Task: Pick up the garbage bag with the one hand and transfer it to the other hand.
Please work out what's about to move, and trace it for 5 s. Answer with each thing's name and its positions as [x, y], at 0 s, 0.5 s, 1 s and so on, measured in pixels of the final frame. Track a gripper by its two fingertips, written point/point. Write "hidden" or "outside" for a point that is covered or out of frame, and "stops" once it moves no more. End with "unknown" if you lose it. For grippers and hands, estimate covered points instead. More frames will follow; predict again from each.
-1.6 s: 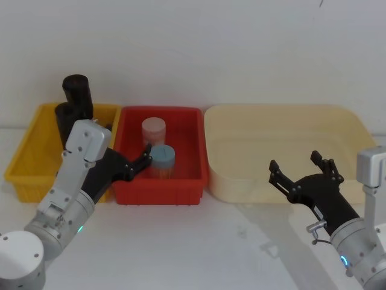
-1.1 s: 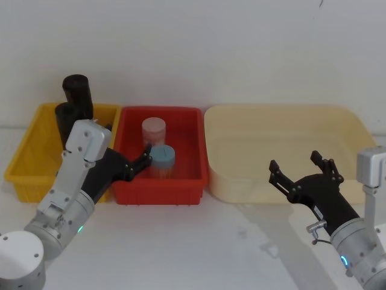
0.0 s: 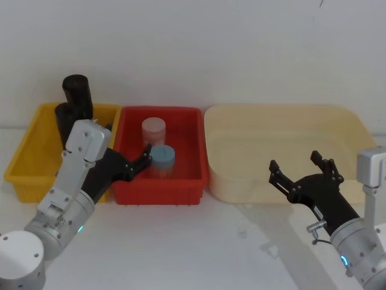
robot's left gripper: [118, 127]/[155, 148] [118, 125]/[155, 146] [94, 117]/[133, 137] [57, 115]/[98, 132] [31, 123]/[72, 138] [24, 128]/[64, 141] [38, 128]/[75, 138] [58, 121]/[91, 131] [61, 113]/[95, 124] [66, 109]/[97, 120] [74, 110]/[91, 116]
robot's right gripper: [273, 161]/[312, 152] [270, 159]/[310, 149] [250, 142]/[285, 129] [231, 123]/[264, 110] [208, 116]/[242, 101] [201, 115]/[235, 98] [199, 111]/[233, 94] [194, 110]/[228, 92] [201, 108]/[235, 92] [209, 107]/[242, 91] [194, 118]/[226, 100]

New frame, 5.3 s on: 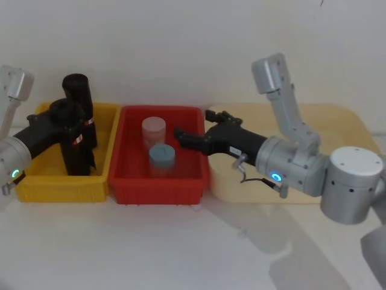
black garbage bag roll: [72, 139] [72, 139] [72, 139] [72, 139] [72, 139] [72, 139] [72, 139] [70, 125] [78, 85] [114, 58] [161, 54]
toothpick jar with blue lid: [162, 163] [162, 163] [162, 163] [162, 163] [162, 163] [162, 163] [162, 163] [162, 157] [182, 127] [224, 107] [264, 115]
robot's left gripper: [76, 110]/[90, 115] [77, 111]/[89, 115] [77, 110]/[88, 115] [77, 110]/[88, 115] [77, 110]/[88, 115] [77, 110]/[88, 115] [77, 110]/[88, 115] [75, 99]/[87, 104] [77, 50]/[90, 56] [118, 23]/[131, 28] [188, 23]/[199, 28]
robot's right gripper: [174, 129]/[204, 112] [153, 141]/[182, 124] [143, 150]/[172, 131] [143, 155]/[171, 135] [146, 162]/[173, 142] [147, 164]/[171, 146] [150, 162]/[168, 149] [150, 157]/[168, 143] [165, 120]/[185, 106] [212, 98]/[235, 85] [270, 101]/[295, 92]

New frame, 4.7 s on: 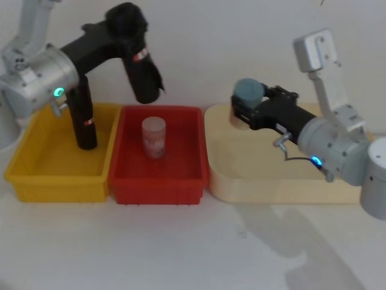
black garbage bag roll: [136, 53] [178, 54] [221, 55] [238, 55] stops
toothpick jar with blue lid: [245, 104] [276, 123] [306, 142] [313, 147] stops
robot's left gripper: [143, 22]/[155, 27] [212, 24]/[223, 28] [241, 25]/[252, 31] [250, 26]/[261, 31] [252, 27]/[263, 32] stops
robot's right gripper: [234, 97]/[258, 85] [289, 106]/[314, 98] [306, 114]/[342, 105] [303, 117]/[340, 105] [279, 113]/[316, 95] [252, 98]/[289, 79] [237, 87]/[274, 68] [225, 81]/[262, 62] [220, 74]/[257, 55] [215, 69]/[252, 51] [220, 64]/[244, 53]

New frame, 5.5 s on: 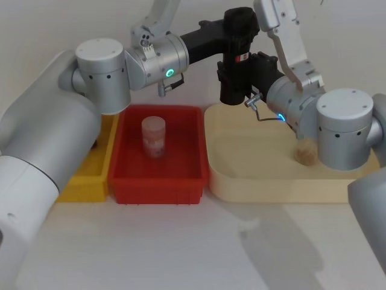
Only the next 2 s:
black garbage bag roll: [236, 56] [236, 56] [261, 64] [291, 110] [301, 135]
toothpick jar with blue lid: [312, 146] [312, 146] [312, 146] [318, 149] [326, 152]
robot's left gripper: [253, 26]/[264, 32] [250, 24]/[270, 34] [244, 22]/[275, 37] stops
robot's right gripper: [220, 63]/[242, 53] [220, 63]/[242, 52] [246, 63]/[268, 55] [275, 77]/[297, 71] [276, 84]/[310, 76]

